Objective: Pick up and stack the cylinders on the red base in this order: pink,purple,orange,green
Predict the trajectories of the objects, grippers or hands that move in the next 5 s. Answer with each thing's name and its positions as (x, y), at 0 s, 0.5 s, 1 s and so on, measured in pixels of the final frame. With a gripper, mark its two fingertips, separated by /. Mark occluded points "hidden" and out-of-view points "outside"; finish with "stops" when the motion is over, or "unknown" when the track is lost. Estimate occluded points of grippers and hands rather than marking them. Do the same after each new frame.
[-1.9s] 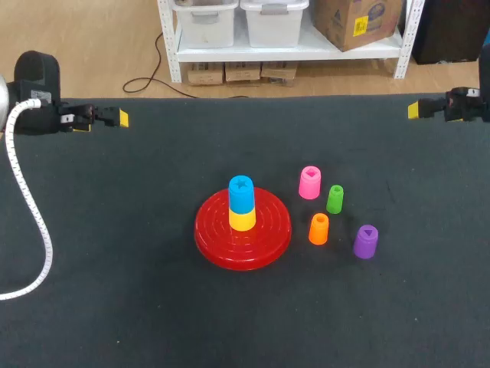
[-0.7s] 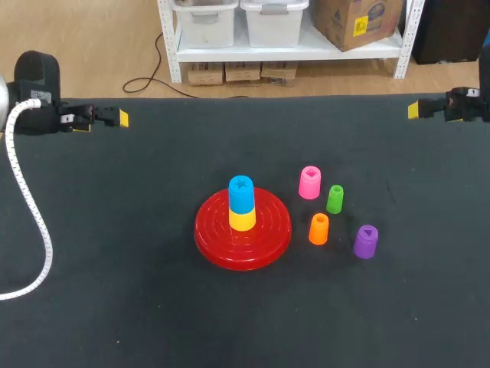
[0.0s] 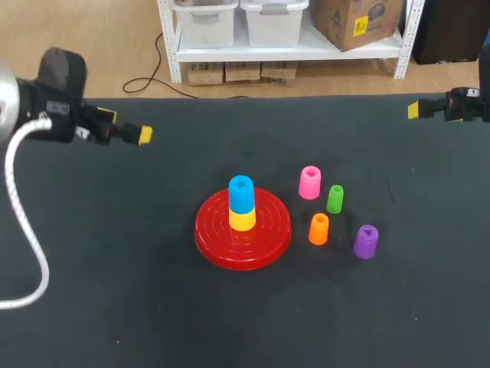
robot's left gripper: (113, 118)/(146, 133) (121, 147)/(141, 184) (130, 145)/(135, 189) stops
robot's right gripper: (412, 113)/(446, 116) (412, 113)/(446, 116) (412, 113)/(446, 116) (412, 113)/(446, 116) (412, 113)/(446, 116) (399, 117)/(433, 115) (325, 142)/(361, 128) (304, 172)/(340, 151) (302, 181)/(338, 161) (296, 182)/(330, 160) (302, 179)/(323, 166)

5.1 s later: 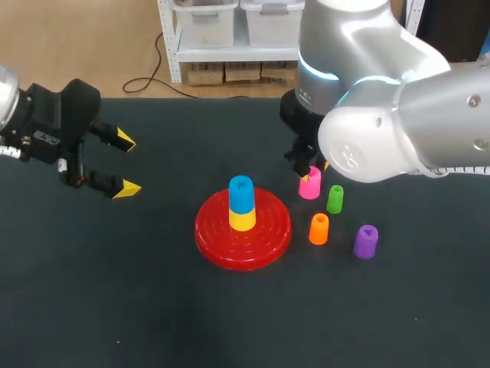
pink cylinder: (310, 182) (310, 182) (310, 173) (313, 173) (303, 164) (278, 153) (241, 159) (241, 172) (241, 175) stops
robot's right gripper: (304, 178)/(320, 168) (306, 178)/(319, 170) (307, 168)/(319, 160) (311, 168)/(324, 160) (304, 163)/(316, 153) (271, 144)/(283, 132) (234, 156)/(244, 143) (236, 167)/(246, 154) (235, 171)/(245, 157) (243, 176)/(253, 163) (230, 171)/(247, 149)

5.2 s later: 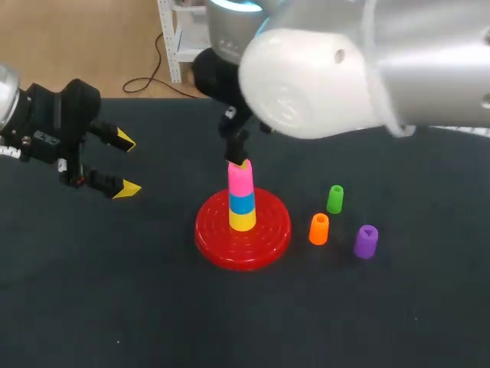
purple cylinder: (366, 241) (366, 241) (366, 241) (366, 241) (366, 241) (366, 241) (366, 241) (363, 228) (358, 207) (327, 172) (269, 145)
robot's right gripper: (243, 165)/(267, 132) (312, 211)/(336, 175) (351, 244)/(376, 209) (353, 247)/(380, 214) (350, 249)/(376, 215) (354, 248)/(382, 216) (363, 240)/(377, 223) (363, 239)/(374, 226) (362, 220)/(371, 209) (329, 162)/(337, 149) (261, 135)/(268, 121)

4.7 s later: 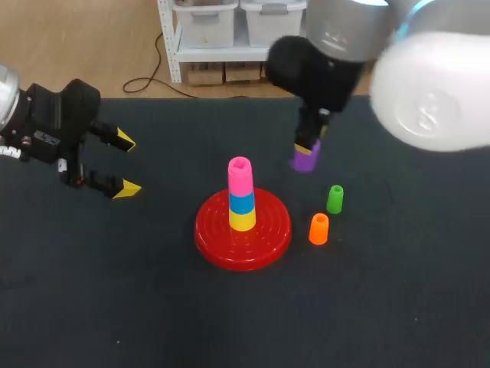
purple cylinder: (307, 154) (244, 140) (240, 146) (240, 153) stops
robot's right gripper: (304, 149)/(312, 136) (242, 135)/(249, 121) (236, 143)/(242, 129) (237, 150)/(243, 136) (236, 152)/(242, 138) (239, 155)/(245, 141) (240, 142)/(255, 113) (301, 170)/(327, 132) (323, 228)/(349, 192) (316, 239)/(342, 206) (315, 231)/(335, 206)

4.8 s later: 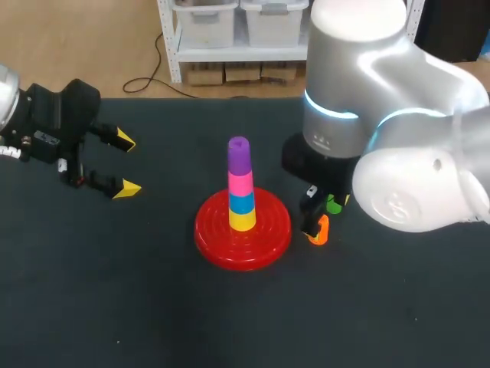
orange cylinder: (319, 229) (319, 229) (319, 229) (319, 227) (320, 216) (313, 196) (276, 139) (256, 119) (246, 125) (237, 130) (238, 129)
robot's right gripper: (314, 235)/(339, 203) (315, 230)/(330, 210) (318, 227)/(328, 215) (318, 227)/(328, 214) (318, 225)/(325, 215) (320, 193)/(328, 183) (285, 115)/(293, 104) (240, 117)/(248, 105) (234, 124)/(241, 111) stops

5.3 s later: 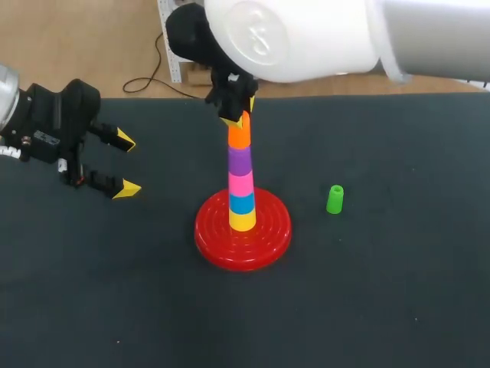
green cylinder: (335, 199) (335, 199) (335, 199) (335, 199) (335, 199) (335, 199) (335, 199) (335, 199) (335, 199) (333, 186) (331, 173)
robot's right gripper: (237, 124)/(245, 112) (236, 130)/(243, 118) (237, 132)/(244, 121) (240, 114)/(256, 92) (313, 128)/(349, 97) (331, 175)/(364, 149) (330, 200)/(363, 175) (330, 196)/(348, 182) (328, 196)/(343, 186) (330, 195)/(343, 186) (333, 191)/(341, 185)

